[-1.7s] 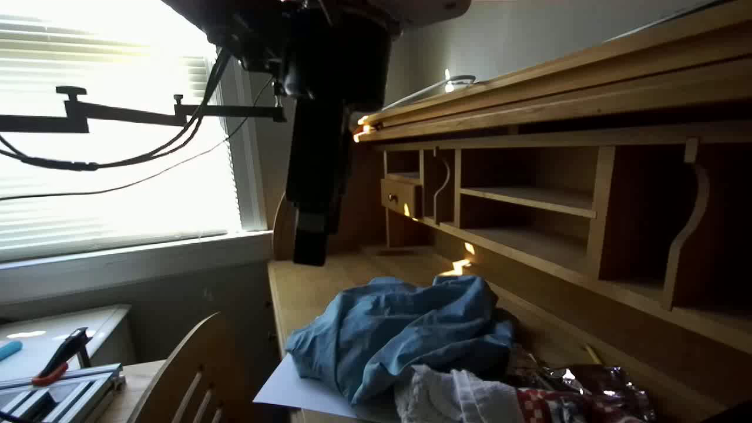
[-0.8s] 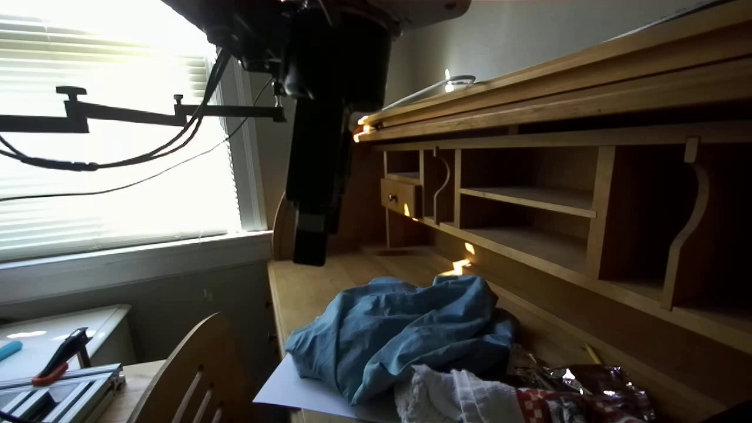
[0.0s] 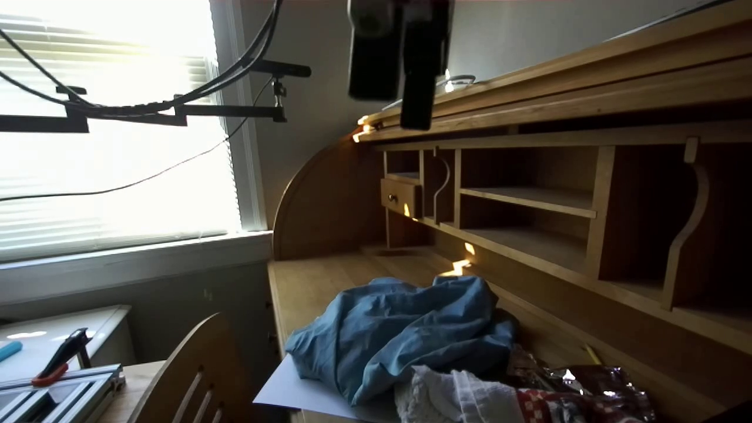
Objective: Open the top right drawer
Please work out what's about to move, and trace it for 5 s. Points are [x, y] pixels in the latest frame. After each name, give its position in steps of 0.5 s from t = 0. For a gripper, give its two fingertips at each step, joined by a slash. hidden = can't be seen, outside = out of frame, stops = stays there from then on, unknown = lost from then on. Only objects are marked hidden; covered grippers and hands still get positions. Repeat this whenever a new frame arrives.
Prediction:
gripper: [375, 98]/[416, 131] outside/[491, 36] [558, 72]/[520, 122] [582, 204]/[541, 204] [712, 247]/[615, 228] [704, 232]/[609, 218] outside/[666, 214] outside/[727, 234] outside/[730, 256] outside outside

